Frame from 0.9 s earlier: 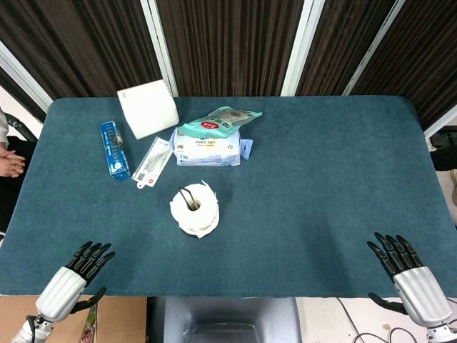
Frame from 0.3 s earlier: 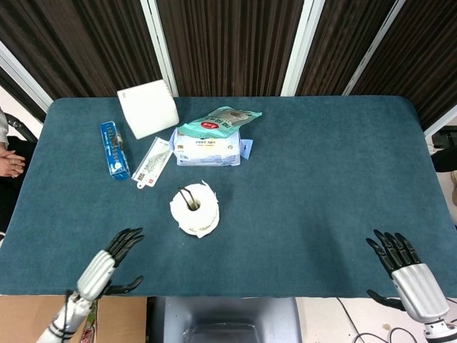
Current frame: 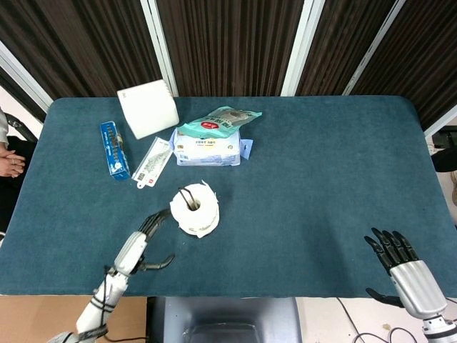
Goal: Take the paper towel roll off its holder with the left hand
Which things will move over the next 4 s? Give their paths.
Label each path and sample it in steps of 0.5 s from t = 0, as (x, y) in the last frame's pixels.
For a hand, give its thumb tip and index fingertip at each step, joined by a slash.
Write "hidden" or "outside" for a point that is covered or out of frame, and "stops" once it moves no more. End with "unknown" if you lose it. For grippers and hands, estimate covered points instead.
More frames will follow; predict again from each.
white paper towel roll: (195, 210) (200, 209) (199, 204) (202, 201) (190, 166) (146, 156) (147, 189) (152, 208) (151, 211)
black wire roll holder: (195, 212) (199, 210) (198, 205) (206, 208) (214, 207) stops
left robot hand: (174, 255)/(171, 213) (196, 233)/(186, 193) (196, 222)/(184, 184) (199, 218)/(188, 181) (184, 192)/(165, 146) (142, 179)/(120, 139) (144, 207)/(129, 172) (150, 224)/(138, 188) (126, 256)/(119, 218)
right robot hand: (366, 289)/(365, 237) (373, 286)/(375, 232) (376, 285)/(378, 232) (377, 286)/(380, 232) (378, 288)/(381, 233) (375, 289)/(377, 234) (372, 290)/(373, 235) (372, 291)/(371, 237) (370, 291)/(369, 238)

